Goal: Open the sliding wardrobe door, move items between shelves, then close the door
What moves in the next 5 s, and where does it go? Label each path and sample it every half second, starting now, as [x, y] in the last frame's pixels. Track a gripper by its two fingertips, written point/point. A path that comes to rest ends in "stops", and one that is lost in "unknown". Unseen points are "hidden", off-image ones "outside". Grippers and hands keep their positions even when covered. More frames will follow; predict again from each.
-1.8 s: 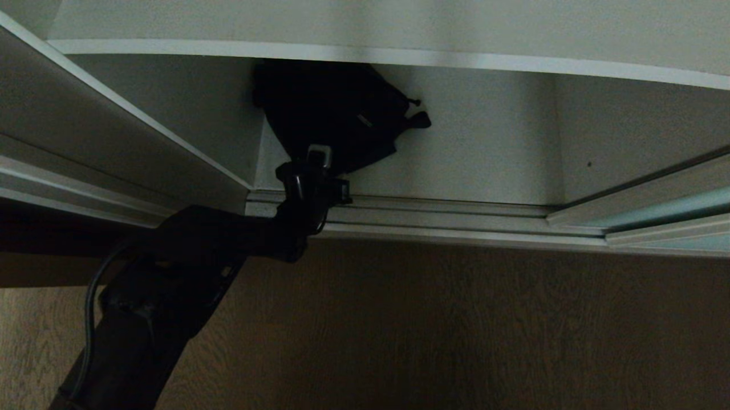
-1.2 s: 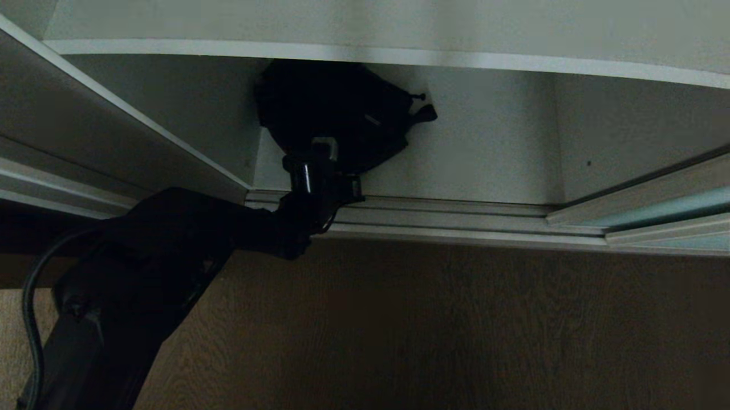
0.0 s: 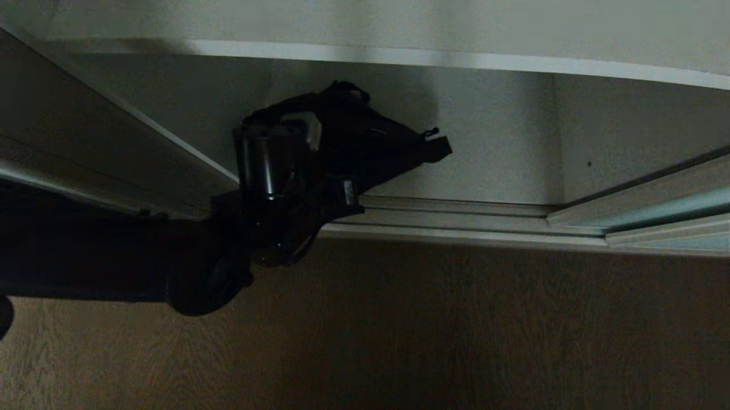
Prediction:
black fabric bag: [351, 146] [347, 170] [313, 194] [243, 208] [161, 230] [147, 295] [207, 340] [217, 344] stops
robot's left gripper: [339, 179]/[343, 179] [312, 177]/[316, 178] [227, 167]/[232, 168] [105, 176]/[111, 176] outside outside outside outside [61, 397]/[63, 397] [136, 409]/[137, 409] [184, 355]/[185, 355]

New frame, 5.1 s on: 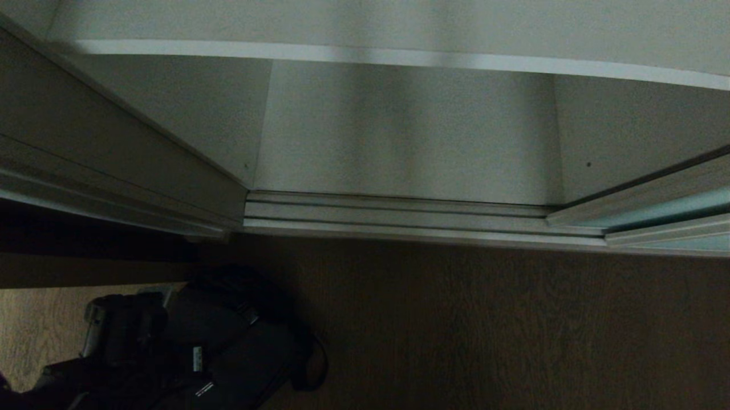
robot's left gripper: [189, 351]/[190, 351] [198, 352]/[199, 352] [205, 376]/[206, 376] [231, 342]/[232, 342] [233, 328]/[259, 332] [219, 322]/[260, 329] [220, 362]/[265, 376] [225, 376]/[269, 389] [225, 350]/[268, 359] [229, 340]/[271, 351] [237, 330]/[276, 340]

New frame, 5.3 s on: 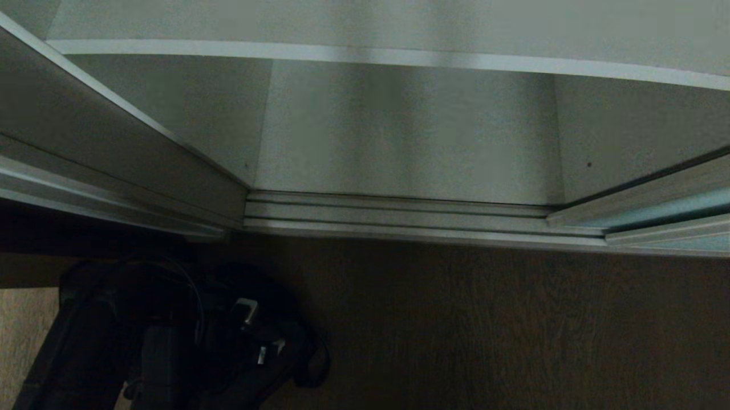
black fabric bag: [219, 342] [219, 342] [219, 342] [219, 342] [219, 342] [219, 342] [219, 342] [223, 343] [229, 345] [238, 346] [246, 348]
robot's left gripper: [241, 333]/[280, 345] [251, 353]/[290, 369] [249, 330]/[288, 344] [244, 314]/[279, 336] [254, 336]/[286, 365] [260, 353]/[290, 385] [262, 323]/[292, 352] [266, 346]/[295, 380] [272, 364]/[300, 398] [283, 378]/[291, 387] [287, 379]/[287, 379]

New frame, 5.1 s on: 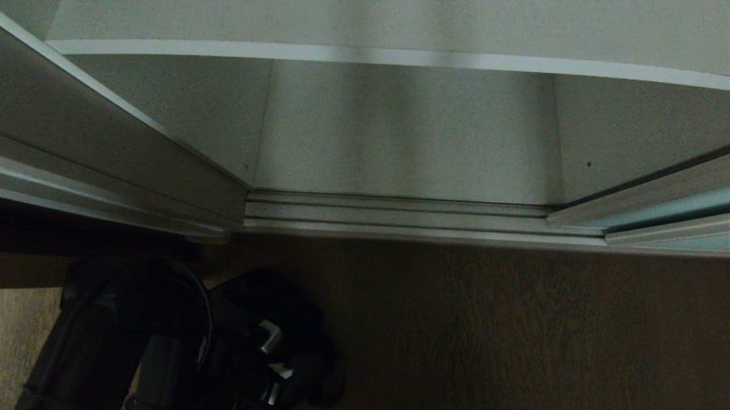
black fabric bag: [249, 348] [254, 335] [259, 322] [253, 314] [227, 317] [200, 320] [161, 321] [132, 316] [120, 319] [111, 327] [103, 334]
robot's left gripper: [287, 373]/[287, 373] [276, 341]/[277, 341] [257, 331]/[257, 331] [228, 303]/[229, 303] [188, 296]/[189, 296] [142, 325]/[143, 325] [63, 327]/[64, 327] outside outside outside outside

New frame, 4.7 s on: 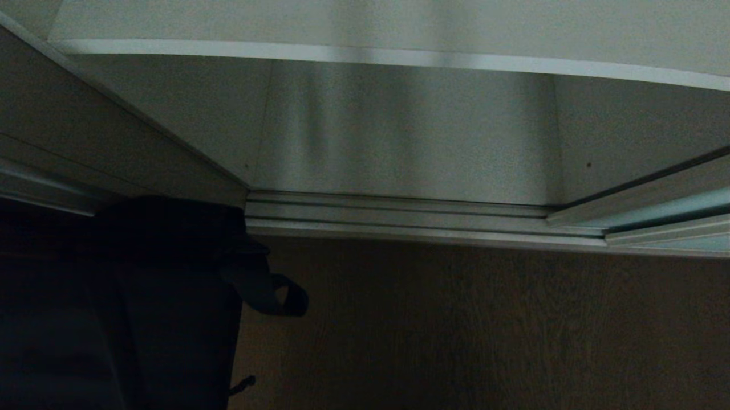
black fabric bag: [108, 330] [104, 331] [106, 328] [108, 329] [109, 340] [110, 356] [114, 367] [111, 368] [104, 360] [80, 324] [87, 297]

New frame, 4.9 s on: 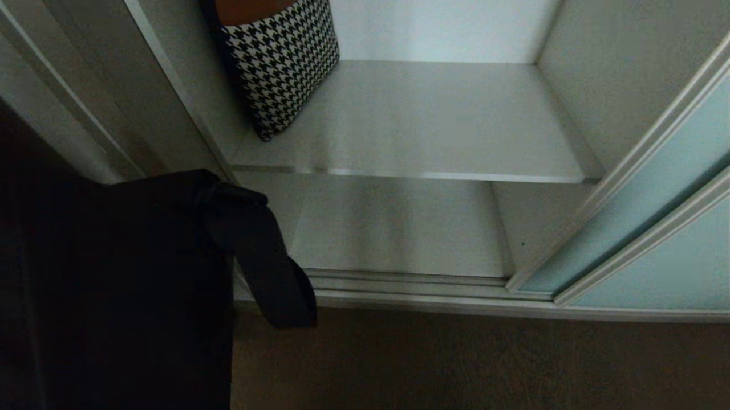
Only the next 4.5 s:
black fabric bag: [80, 302] [114, 275] [167, 230] [219, 185] [289, 134] [308, 140] [339, 169] [324, 141] [344, 165] [343, 140]

